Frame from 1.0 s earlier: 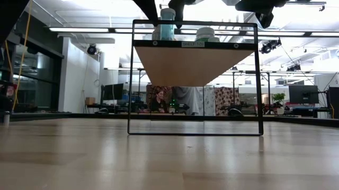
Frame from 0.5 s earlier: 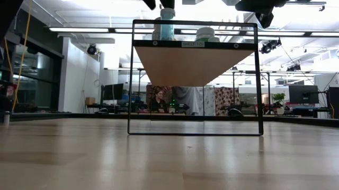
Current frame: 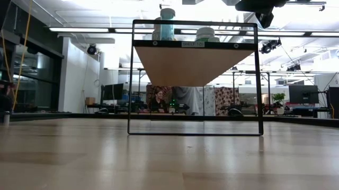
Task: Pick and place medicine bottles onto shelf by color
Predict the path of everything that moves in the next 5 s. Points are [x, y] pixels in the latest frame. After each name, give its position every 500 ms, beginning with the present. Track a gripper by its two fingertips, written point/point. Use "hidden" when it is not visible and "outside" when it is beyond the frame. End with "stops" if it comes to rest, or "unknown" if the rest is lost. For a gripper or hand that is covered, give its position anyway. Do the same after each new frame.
robot's left gripper: outside outside outside outside outside outside outside outside [82, 13]/[82, 13] [77, 32]/[77, 32] [78, 33]/[78, 33]
robot's right gripper: [235, 9]/[235, 9] [236, 9]/[236, 9] [236, 9]/[236, 9] [236, 10]/[236, 10] [237, 12]/[237, 12] [237, 12]/[237, 12] [237, 12]/[237, 12] [237, 14]/[237, 14] [238, 15]/[238, 15] [239, 13]/[239, 13] [247, 14]/[247, 14]

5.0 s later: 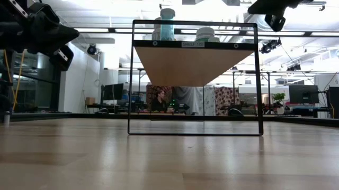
robot's right gripper: [247, 14]/[247, 14] outside outside [262, 30]/[262, 30] [261, 48]/[261, 48] stops

